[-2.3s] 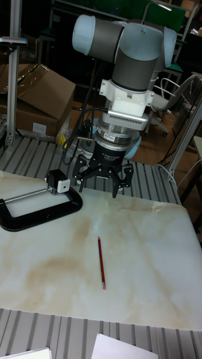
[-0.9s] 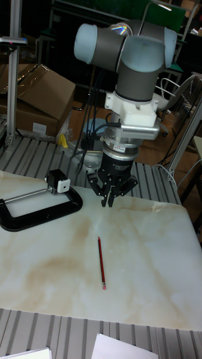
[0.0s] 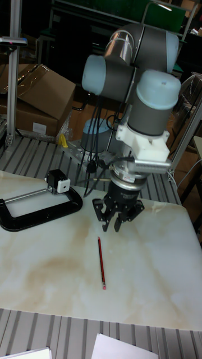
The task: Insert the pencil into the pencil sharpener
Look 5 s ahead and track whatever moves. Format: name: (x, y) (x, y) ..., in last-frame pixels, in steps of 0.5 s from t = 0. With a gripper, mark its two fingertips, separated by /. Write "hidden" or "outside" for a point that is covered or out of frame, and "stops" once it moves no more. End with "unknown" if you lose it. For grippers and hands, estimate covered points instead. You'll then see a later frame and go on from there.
black two-finger gripper: (105, 231)/(116, 231) (107, 246)/(116, 246) (108, 260)/(116, 260) (106, 267)/(115, 267) (99, 268)/(108, 268) (97, 267)/(106, 268) (98, 264)/(106, 265) (98, 265)/(107, 266) (99, 268)/(107, 269) (100, 269)/(106, 270) (100, 270)/(106, 270)

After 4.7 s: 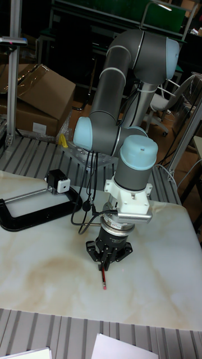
red pencil with pink eraser: (102, 263) (102, 263) (103, 261) (106, 257) (107, 250) (107, 237) (110, 235) (109, 228) (108, 222) (104, 218) (100, 212)
black two-finger gripper: (100, 270)/(106, 270) (100, 270)/(106, 270) (102, 268)/(107, 268) (105, 264)/(111, 264) (107, 257)/(112, 256) (108, 243)/(113, 241) (111, 241)/(116, 240) (110, 234)/(114, 233) (109, 227)/(113, 226) (106, 223)/(110, 222) (101, 217)/(106, 216)

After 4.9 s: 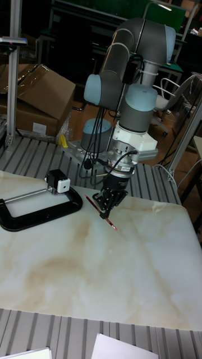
red pencil with pink eraser: (101, 212) (96, 209) (90, 207) (88, 206) (86, 206) (85, 205) (85, 204) (85, 204) (84, 203) stops
black two-finger gripper: (102, 218)/(107, 217) (98, 215)/(102, 214) (93, 212)/(96, 211) (90, 212)/(94, 210) (89, 212)/(92, 210) (88, 211)/(91, 209) (87, 210)/(91, 208) (87, 209)/(91, 207) (87, 208)/(91, 207) stops

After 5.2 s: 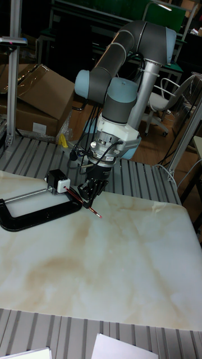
red pencil with pink eraser: (83, 202) (82, 202) (82, 202) (81, 202) (80, 201) (80, 201) (79, 201) (79, 200) (78, 199) (78, 198) (77, 197)
black two-finger gripper: (86, 208)/(89, 206) (85, 208)/(89, 206) (84, 208)/(88, 206) (83, 207)/(87, 205) (83, 207)/(86, 205) (83, 207)/(86, 205) (82, 206)/(86, 204) (81, 206)/(85, 204) (81, 205)/(85, 203) (80, 204)/(84, 202) (80, 203)/(84, 201)

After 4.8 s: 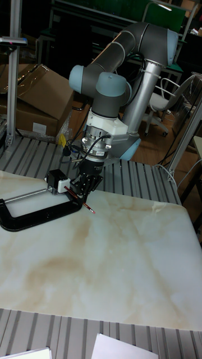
red pencil with pink eraser: (77, 198) (76, 197) (75, 196) (74, 194) (73, 195) (73, 194) (72, 194) (72, 194) (71, 196) stops
black two-finger gripper: (80, 203)/(84, 202) (79, 202)/(83, 200) (78, 201)/(82, 199) (77, 200)/(80, 198) (76, 200)/(80, 198) (76, 200)/(80, 198) (75, 199)/(79, 198) (75, 199)/(79, 197) (75, 200)/(81, 196) (77, 198)/(82, 196) (83, 199)/(87, 197)

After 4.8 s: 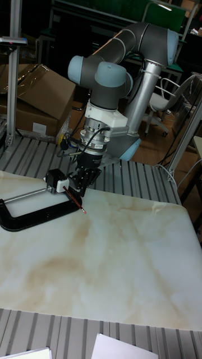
black two-finger gripper: (77, 198)/(82, 196) (90, 200)/(94, 199) (97, 202)/(99, 201) (100, 205)/(102, 204) (104, 207)/(106, 206) (107, 208)/(110, 207) (108, 208)/(111, 207) (108, 208)/(111, 207) (107, 207)/(110, 206) stops

